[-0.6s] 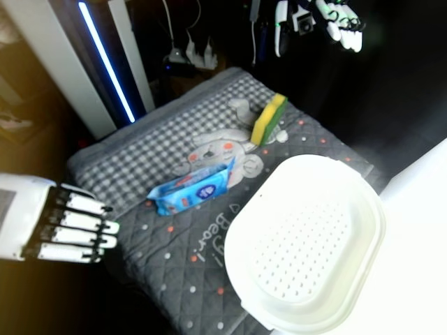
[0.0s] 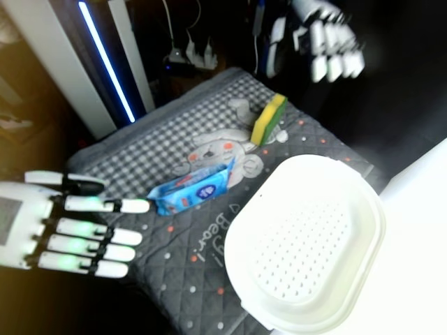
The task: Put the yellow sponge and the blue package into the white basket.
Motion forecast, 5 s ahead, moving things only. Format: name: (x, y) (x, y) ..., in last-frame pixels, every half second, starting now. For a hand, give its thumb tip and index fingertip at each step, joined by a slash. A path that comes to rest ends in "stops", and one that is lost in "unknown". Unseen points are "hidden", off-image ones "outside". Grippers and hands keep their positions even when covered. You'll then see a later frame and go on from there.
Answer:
yellow and green sponge: (269, 119) (269, 119) (269, 119) (269, 120) (270, 122) (267, 117) (279, 95) (314, 118) (321, 178) (334, 195) (335, 212)
blue wet wipes package: (193, 188) (193, 188) (193, 188) (193, 188) (191, 183) (178, 181) (179, 162) (230, 174) (266, 228) (274, 245) (274, 245)
left robot hand: (105, 186)/(149, 206) (128, 179)/(179, 196) (152, 173)/(209, 186) (170, 170)/(231, 181) (166, 179)/(221, 190) (165, 183)/(203, 195) (162, 170)/(217, 179) (212, 185)/(275, 192) (253, 204)/(308, 230) (247, 160)/(313, 196) (165, 151)/(218, 166)
right robot hand: (270, 77)/(316, 81) (263, 84)/(307, 94) (256, 91)/(298, 108) (252, 100)/(290, 122) (263, 114)/(283, 136) (263, 106)/(271, 128) (274, 79)/(284, 106) (307, 98)/(328, 130) (304, 158)/(345, 188) (287, 133)/(361, 162) (258, 85)/(317, 97)

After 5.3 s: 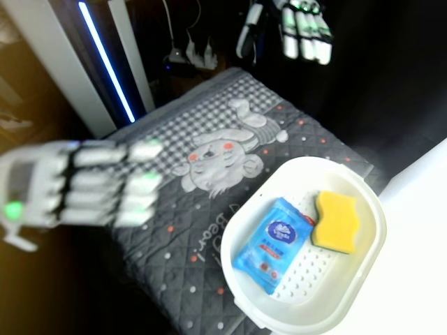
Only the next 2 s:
left robot hand: (115, 145)/(161, 148) (106, 141)/(141, 157) (104, 139)/(131, 161) (93, 125)/(120, 149) (91, 121)/(123, 146)
right robot hand: (240, 57)/(291, 58) (243, 52)/(302, 47) (248, 40)/(319, 57) (248, 19)/(329, 36) (238, 8)/(336, 17)

